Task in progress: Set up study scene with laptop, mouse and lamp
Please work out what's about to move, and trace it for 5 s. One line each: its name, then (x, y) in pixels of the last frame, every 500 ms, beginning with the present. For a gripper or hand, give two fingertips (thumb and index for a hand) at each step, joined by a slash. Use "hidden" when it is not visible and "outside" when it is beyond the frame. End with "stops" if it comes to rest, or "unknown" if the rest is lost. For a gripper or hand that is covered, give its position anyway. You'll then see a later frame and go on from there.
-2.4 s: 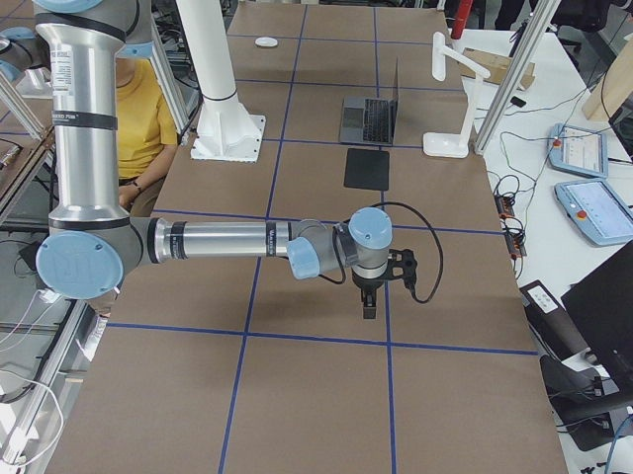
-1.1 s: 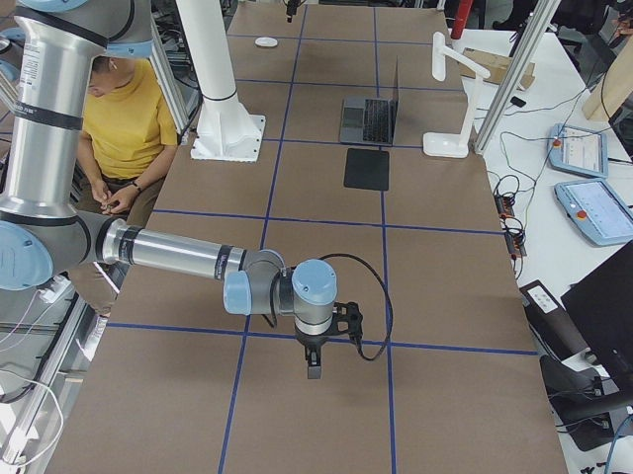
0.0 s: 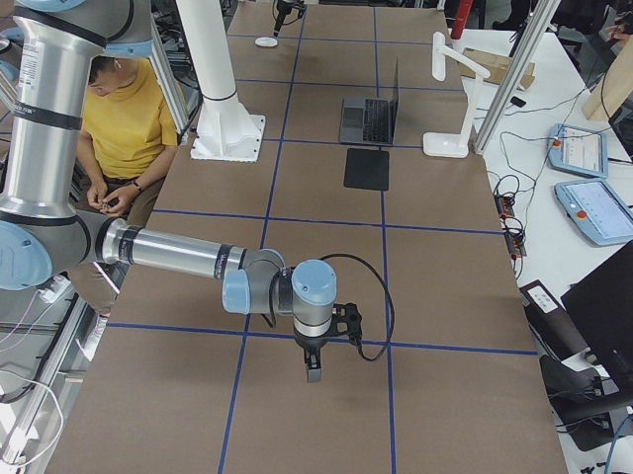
white computer mouse: (266, 41) (266, 41) (266, 41) (266, 41) (266, 41) (266, 41) (265, 41) (264, 40) (268, 44) (286, 54) (308, 65)
robot's left gripper: (280, 30)/(276, 39) (276, 31)/(272, 40) (272, 34)/(268, 44) (271, 38)/(266, 47) (270, 40)/(265, 49) (268, 43)/(264, 49) (267, 43)/(263, 48) (262, 41)/(259, 46) (268, 46)/(266, 50) (286, 59)/(284, 62) (309, 70)/(308, 73)

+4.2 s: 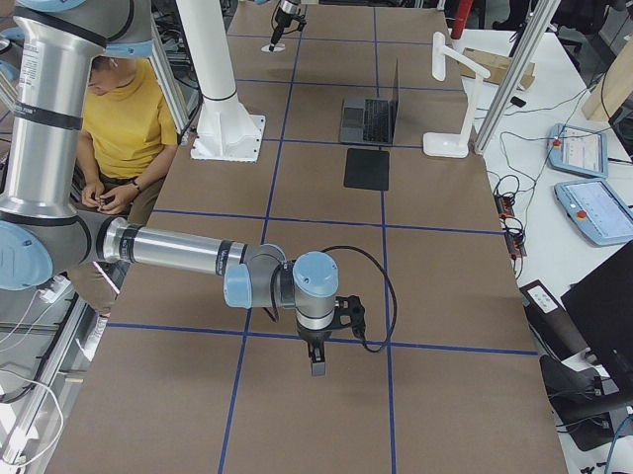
white computer mouse: (273, 47) (295, 59) (315, 68) (332, 75) (346, 96) (360, 118) (371, 138) (367, 145) (368, 146) (368, 148) (369, 154)
robot's left gripper: (274, 51)/(272, 54) (295, 64)/(293, 67) (318, 72)/(317, 76) (333, 78)/(333, 84) (352, 97)/(353, 104) (368, 120)/(370, 128) (372, 138)/(373, 147) (368, 144)/(368, 154) (368, 145)/(369, 155) (370, 144)/(370, 155) (371, 140)/(371, 155)

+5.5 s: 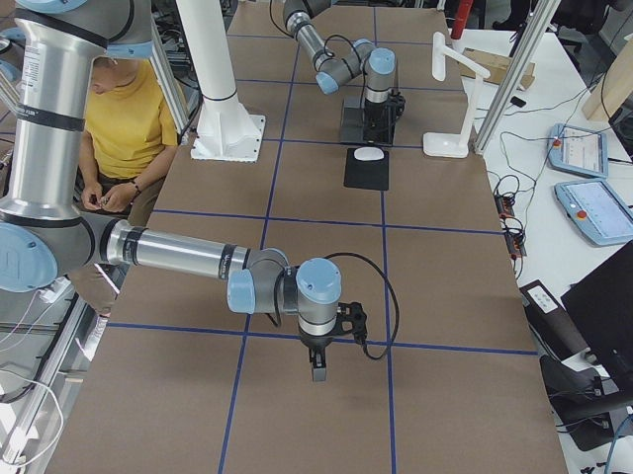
hand on the right: (101, 200)/(102, 208) (101, 199)/(102, 208) (103, 199)/(104, 207) (106, 199)/(107, 207) (109, 199)/(110, 207) (111, 199)/(112, 207) stops
robot's left gripper: (373, 133)/(372, 147) (376, 97)/(374, 108) (378, 55)/(373, 65) (379, 21)/(372, 30) outside/(361, 7) outside outside stops
robot's right gripper: (314, 341)/(318, 375) (316, 340)/(320, 374) (330, 331)/(336, 365) (343, 316)/(349, 350) (359, 294)/(363, 328) (362, 291)/(367, 325) (365, 289)/(372, 323) (366, 289)/(373, 323) (365, 286)/(373, 319) stops

